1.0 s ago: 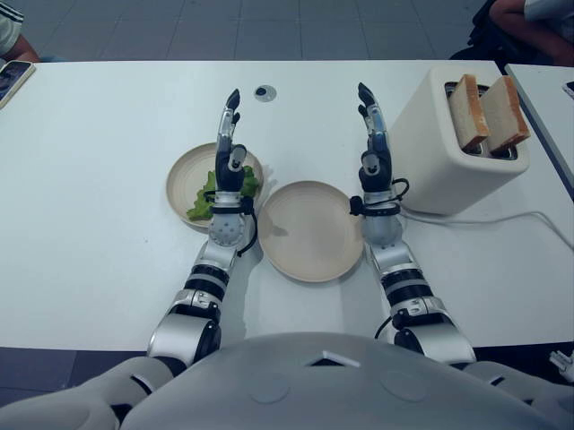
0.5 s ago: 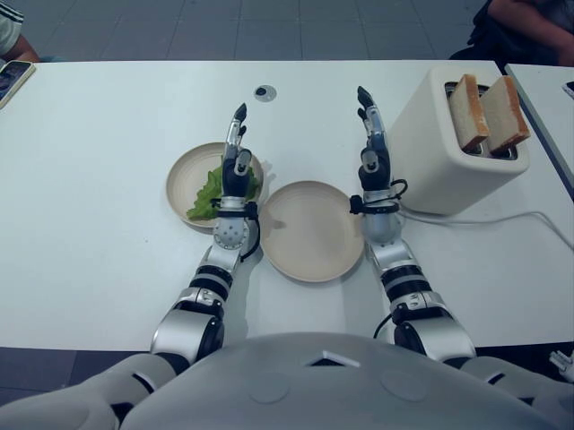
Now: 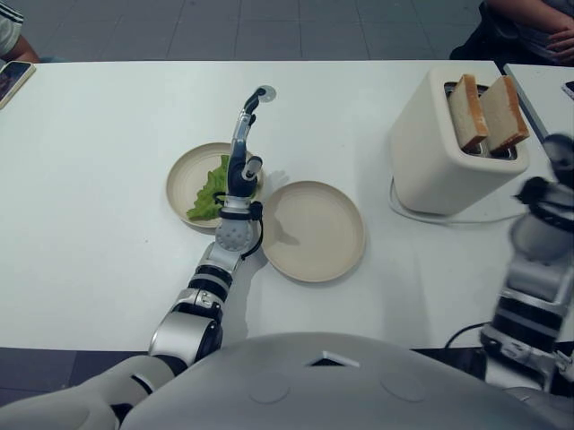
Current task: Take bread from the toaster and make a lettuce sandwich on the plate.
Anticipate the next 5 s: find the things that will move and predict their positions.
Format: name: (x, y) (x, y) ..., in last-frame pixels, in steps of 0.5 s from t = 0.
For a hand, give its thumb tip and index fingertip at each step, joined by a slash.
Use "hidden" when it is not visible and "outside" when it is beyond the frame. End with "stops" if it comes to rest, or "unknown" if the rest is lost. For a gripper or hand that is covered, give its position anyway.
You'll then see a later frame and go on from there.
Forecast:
white bread slice: (503, 115) (496, 112) (430, 151) (349, 201) (306, 229) (317, 225) stops
white bread slice: (468, 113) (463, 110) (466, 110) (472, 111) (475, 112) (475, 112) (475, 112) (476, 112) (477, 111) (478, 110) (401, 100)
green lettuce leaf: (222, 190) (222, 190) (223, 190) (224, 189) (222, 188) (226, 188) (272, 204) (309, 217) (311, 220) stops
left robot hand: (257, 160)/(264, 89) (249, 160)/(252, 89) (242, 157)/(232, 85) (235, 152)/(210, 80) (229, 164)/(204, 107) (235, 194)/(228, 172) (277, 207)/(276, 185) (311, 217)/(314, 193) (309, 219)/(312, 175) (307, 221)/(310, 158) (268, 191)/(256, 123)
right robot hand: (551, 141)/(572, 72) (496, 129)/(543, 87) (428, 155)/(464, 126) (357, 191)/(373, 170) (324, 213)/(326, 188) (348, 207)/(346, 164) (373, 188)/(373, 135) (400, 168)/(403, 112) (438, 146)/(451, 110) (475, 125)/(499, 108) (421, 112)/(445, 86)

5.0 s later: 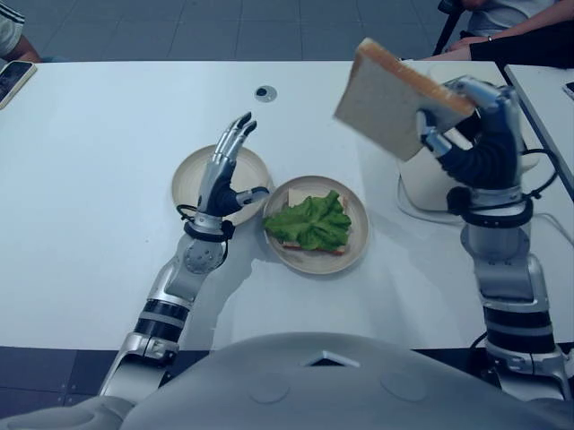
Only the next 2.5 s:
white bread slice: (316, 222) (316, 222) (318, 219) (319, 219) (322, 195) (326, 158)
white bread slice: (401, 100) (312, 210) (313, 204) (313, 201) (316, 179) (323, 144)
green lettuce leaf: (311, 222) (310, 221) (313, 216) (315, 214) (318, 190) (324, 153)
round beige plate: (317, 225) (316, 225) (319, 220) (320, 218) (325, 195) (332, 157)
left robot hand: (268, 191)/(256, 123) (280, 244)/(279, 135) (305, 272)/(317, 197) (312, 303)/(325, 268) (299, 278)/(303, 269) (300, 206)/(304, 193)
right robot hand: (421, 112)/(445, 86) (326, 193)/(330, 178) (388, 152)/(410, 99) (391, 209)/(407, 158) (335, 282)/(330, 271) (329, 211)/(326, 198)

